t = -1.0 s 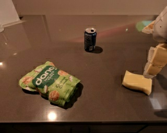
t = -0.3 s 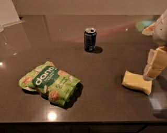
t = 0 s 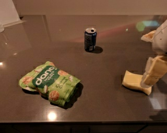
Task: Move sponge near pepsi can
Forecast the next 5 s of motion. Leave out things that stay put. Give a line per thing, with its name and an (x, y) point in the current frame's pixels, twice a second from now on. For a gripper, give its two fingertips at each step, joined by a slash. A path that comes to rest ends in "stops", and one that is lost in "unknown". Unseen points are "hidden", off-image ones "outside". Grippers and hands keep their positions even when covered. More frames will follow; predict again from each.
yellow sponge: (137, 82) (137, 82) (137, 82) (137, 82) (137, 83) (133, 77) (127, 64) (117, 57) (109, 53) (105, 50) (104, 51)
robot gripper: (144, 86)/(142, 39) (140, 94)/(141, 49) (138, 100)/(142, 59) (137, 99)/(142, 64) (136, 91)/(138, 74) (133, 82)/(135, 71) (126, 69)/(128, 60) (116, 61)/(118, 53) (109, 57)/(110, 50) (104, 54)/(106, 47) (103, 55)/(105, 46)

